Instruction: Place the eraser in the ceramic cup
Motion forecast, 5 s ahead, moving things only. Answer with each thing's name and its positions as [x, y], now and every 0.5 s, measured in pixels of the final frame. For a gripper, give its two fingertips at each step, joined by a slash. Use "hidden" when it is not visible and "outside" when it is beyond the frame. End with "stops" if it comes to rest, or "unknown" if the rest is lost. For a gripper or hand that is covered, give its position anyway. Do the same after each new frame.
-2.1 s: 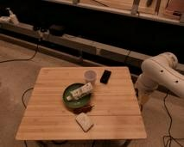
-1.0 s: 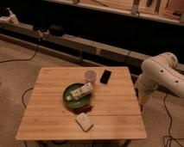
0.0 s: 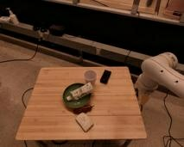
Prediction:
robot's right gripper: [141, 104]/[136, 87] [135, 97]/[130, 82] [125, 86]/[120, 72] [123, 83]/[116, 70] [123, 83]/[117, 70] [122, 84]/[114, 73] [118, 79]/[110, 68] [113, 80]/[106, 69] [111, 81]/[104, 70] [111, 84]/[104, 74] [111, 84]/[104, 74]

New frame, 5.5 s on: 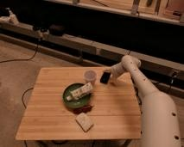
black eraser: [106, 77] [105, 77] [105, 77] [107, 76] [108, 70] [106, 67] [99, 67] [94, 68] [91, 70] [92, 72] [92, 72]
robot's right gripper: [111, 83]/[103, 73] [109, 82]/[103, 72] [108, 81]/[107, 78] [110, 79]/[110, 78] [112, 71]/[112, 70] [110, 68]/[109, 67] [103, 68]/[103, 67] [99, 70]/[96, 67] [100, 75]/[91, 65] [101, 77]/[89, 64] [102, 77]/[91, 64]

